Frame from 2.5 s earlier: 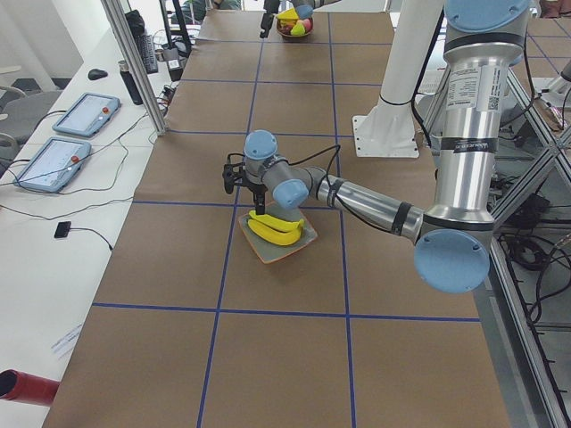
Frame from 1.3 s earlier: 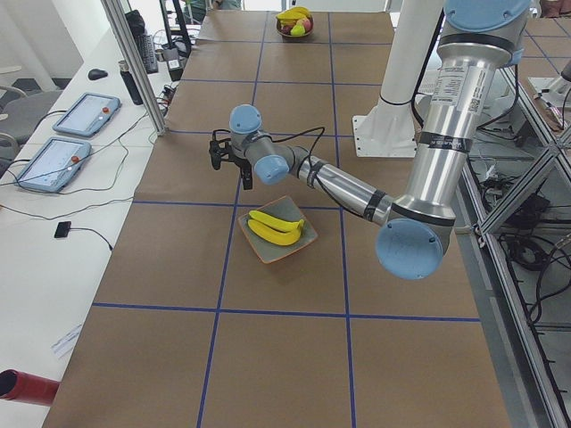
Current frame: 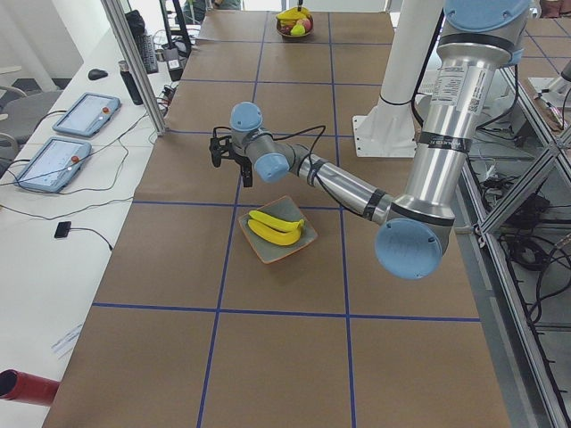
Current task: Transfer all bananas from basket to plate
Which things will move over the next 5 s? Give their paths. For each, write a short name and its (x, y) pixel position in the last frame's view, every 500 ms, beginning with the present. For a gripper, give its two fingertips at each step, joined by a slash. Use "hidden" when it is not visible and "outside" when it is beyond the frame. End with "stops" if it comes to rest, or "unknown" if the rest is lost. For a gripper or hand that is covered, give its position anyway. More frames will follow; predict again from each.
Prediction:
curved yellow banana: (294, 12) (294, 12) (293, 12) (292, 11) (291, 10) (288, 5) (281, 7) (269, 22) (256, 38) (249, 55) (256, 73)
robot's left gripper: (246, 184)/(244, 161) (246, 184)/(244, 161) (246, 184)/(244, 161) (246, 183)/(243, 160) (246, 179)/(242, 156) (245, 177)/(242, 154) (246, 176)/(243, 153) (240, 168)/(237, 146) (229, 156)/(227, 134) (233, 134)/(230, 111) (243, 105)/(241, 82)
robot's right gripper: (300, 10)/(300, 5) (301, 12)/(300, 6) (301, 13)/(300, 9) (300, 13)/(299, 10) (298, 11)/(298, 8) (295, 5)/(294, 3) outside outside (255, 23)/(256, 22) (252, 56)/(254, 55) (258, 71)/(260, 71)

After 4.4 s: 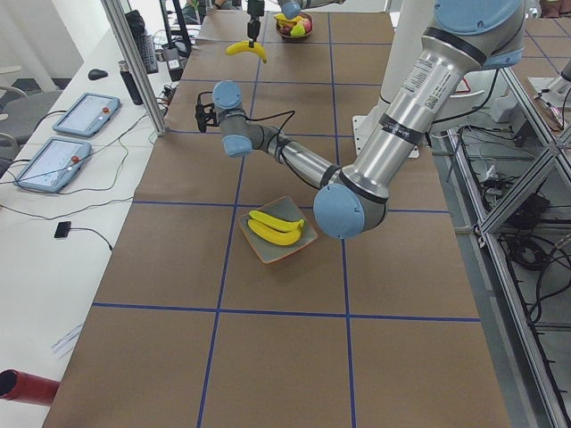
curved yellow banana: (247, 49) (254, 70) (260, 75) (263, 77) (264, 76) (266, 76) (267, 77) (268, 81) (268, 85) (264, 98) (247, 138)
robot's left gripper: (231, 142)/(228, 119) (240, 111)/(237, 88) (250, 93)/(247, 70) (257, 85)/(252, 61) (258, 82)/(253, 59) (260, 80)/(255, 58) (261, 81)/(257, 59) (261, 77)/(258, 63) (260, 76)/(258, 65) (258, 98)/(256, 88) (244, 143)/(243, 132)
robot's right gripper: (251, 47)/(254, 46) (256, 69)/(259, 69) (262, 73)/(263, 74) (265, 72)/(265, 74) (266, 71)/(266, 74) (268, 70)/(268, 73) (269, 70)/(268, 73) (269, 69)/(268, 72) (274, 62)/(272, 69) (272, 53)/(270, 60) (267, 54)/(267, 58)

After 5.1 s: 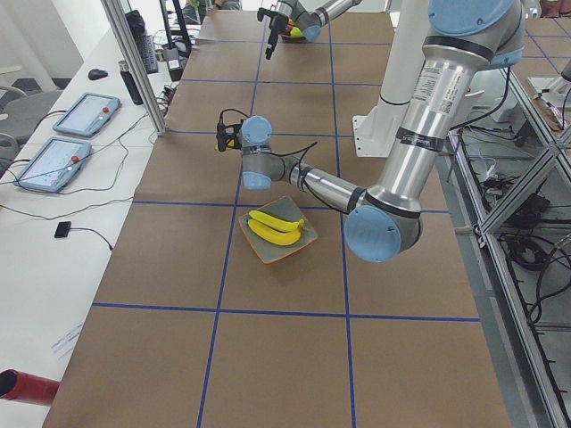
curved yellow banana: (244, 144) (233, 188) (238, 209) (246, 227) (253, 233) (260, 238) (264, 238) stops
robot's left gripper: (242, 149)/(242, 139) (233, 192)/(234, 181) (232, 218)/(233, 208) (244, 233)/(245, 225) (254, 239)/(256, 231) (259, 243)/(260, 235) (263, 247)/(264, 235) (264, 236)/(267, 218) (261, 203)/(263, 183) (257, 176)/(258, 156) (255, 173)/(257, 153)
robot's right gripper: (267, 54)/(267, 58) (261, 51)/(262, 53) (257, 44)/(259, 43) (255, 42)/(256, 39) (254, 42)/(256, 39) (254, 41)/(256, 38) (254, 41)/(256, 38) (254, 40)/(256, 38) (253, 30)/(255, 28) (259, 21)/(261, 17) (278, 14)/(278, 7)

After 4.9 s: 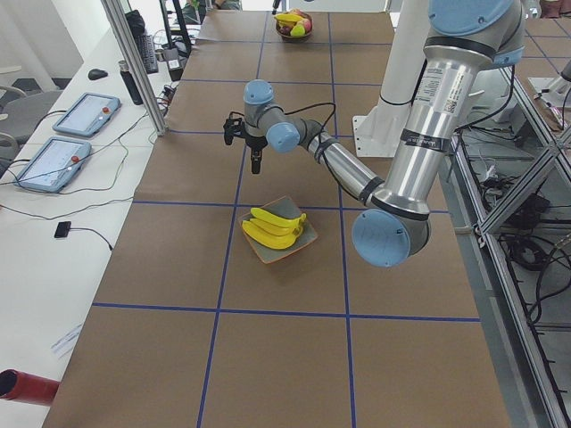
robot's right gripper: (275, 14)/(275, 7) (289, 17)/(289, 9) (293, 18)/(293, 10) (294, 19)/(293, 12) (294, 20)/(293, 12) (293, 21)/(293, 14) (294, 22)/(294, 15) (296, 22)/(295, 19) (295, 20)/(295, 17) (292, 6)/(291, 4) outside

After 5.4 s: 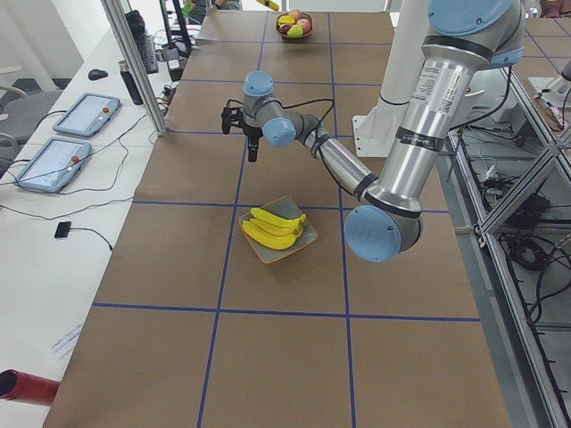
yellow banana: (267, 3) (268, 22) (270, 42) (272, 59) (275, 65) (279, 71) (282, 77) stops
robot's left gripper: (251, 161)/(253, 141) (241, 158)/(242, 136) (236, 143)/(237, 119) (240, 126)/(242, 103) (248, 106)/(251, 83) (259, 98)/(262, 75) (265, 94)/(266, 71) (268, 92)/(268, 69) (267, 91)/(268, 68) (269, 89)/(270, 66) (270, 87)/(271, 66)
robot's right gripper: (269, 5)/(268, 3) (264, 30)/(263, 28) (271, 52)/(271, 51) (277, 63)/(277, 62) (281, 71)/(281, 70) (285, 76)/(285, 75) stops

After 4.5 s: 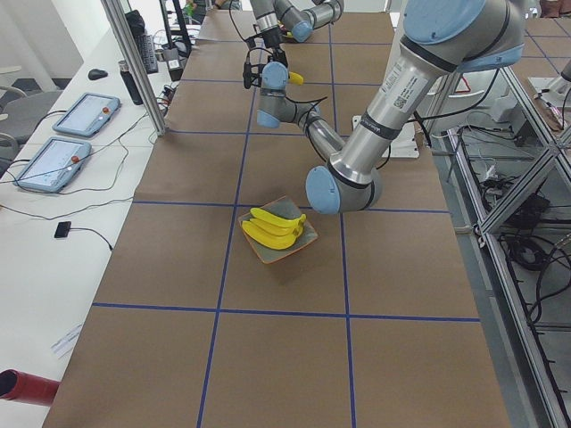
yellow banana: (283, 77) (283, 77) (283, 77) (283, 76) (283, 75) (283, 78) (279, 100) (272, 136) (270, 162) (270, 183) (271, 204)
robot's left gripper: (269, 89)/(270, 66) (270, 87)/(271, 66) (271, 85)/(271, 67) (272, 83)/(272, 68) (273, 79)/(273, 69) (271, 81)/(271, 71) (266, 106)/(266, 96) (259, 142)/(259, 131) (251, 178)/(251, 168) (258, 207)/(256, 196) (258, 223)/(254, 212)
robot's right gripper: (288, 78)/(286, 79) (288, 78)/(286, 78) (288, 78)/(286, 78) (288, 78)/(287, 78) (289, 77)/(286, 77) (289, 65)/(284, 67) (280, 58)/(277, 60) (276, 59)/(274, 59) stops

